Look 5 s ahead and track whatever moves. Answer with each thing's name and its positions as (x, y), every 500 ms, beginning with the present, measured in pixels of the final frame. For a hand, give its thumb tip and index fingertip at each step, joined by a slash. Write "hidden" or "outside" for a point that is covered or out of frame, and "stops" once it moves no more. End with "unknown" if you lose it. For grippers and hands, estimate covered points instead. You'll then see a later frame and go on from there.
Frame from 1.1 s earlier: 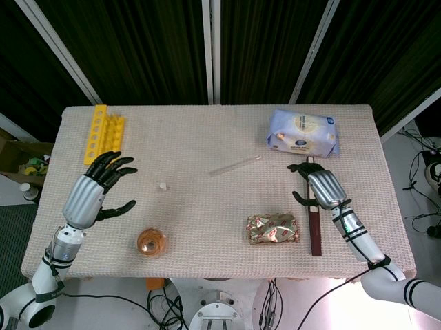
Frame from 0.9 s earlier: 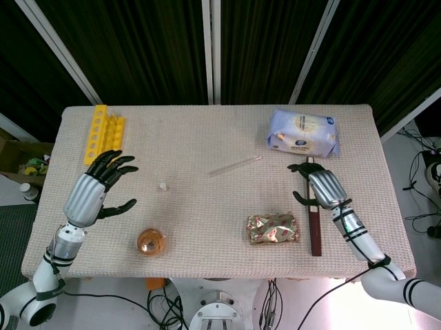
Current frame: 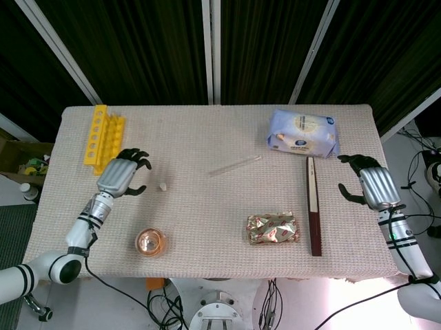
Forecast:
small white stopper: (163, 186) (163, 186) (163, 186) (163, 185) (163, 182) (158, 177) (156, 181) (153, 183) (151, 184) (149, 184) (146, 178)
left robot hand: (145, 187)/(150, 168) (161, 194)/(167, 177) (164, 192)/(168, 180) (162, 189)/(165, 181) (161, 186)/(164, 178) (156, 181)/(159, 173) (154, 185)/(156, 177) (151, 186)/(153, 179) (149, 187)/(151, 180) (147, 188)/(149, 180) (143, 183)/(145, 174)
right robot hand: (340, 184)/(338, 157) (338, 184)/(337, 157) (341, 185)/(340, 159) (343, 186)/(342, 160) (344, 188)/(343, 162) (290, 177)/(280, 154) (254, 171)/(244, 152) (242, 169)/(232, 154) (238, 170)/(229, 155) (236, 170)/(227, 156) (235, 165)/(229, 155)

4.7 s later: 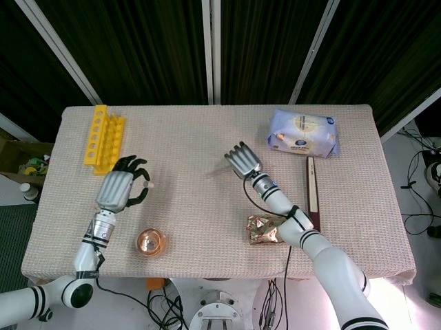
small white stopper: (149, 184) (143, 175) (166, 166) (179, 162) (182, 162) (182, 163) (180, 163) (181, 164) (185, 169) (192, 175) (192, 174)
clear glass test tube: (234, 166) (238, 159) (228, 163) (217, 167) (213, 170) (212, 171) (210, 171) (211, 170) (214, 170) (220, 172) (220, 173)
left robot hand: (146, 188)/(148, 180) (141, 179)/(143, 171) (163, 170)/(165, 162) (176, 166)/(178, 158) (179, 166)/(181, 158) (179, 166)/(181, 158) (178, 167)/(180, 159) (178, 168)/(180, 160) (173, 169)/(175, 152) (158, 168)/(159, 139) (148, 167)/(149, 138)
right robot hand: (234, 170)/(225, 157) (235, 162)/(231, 154) (226, 168)/(223, 160) (218, 172)/(216, 165) (214, 174)/(212, 166) (212, 174)/(210, 166) (211, 173)/(209, 166) (211, 173)/(209, 166) (216, 174)/(214, 166) (225, 176)/(219, 164) (225, 178)/(214, 159)

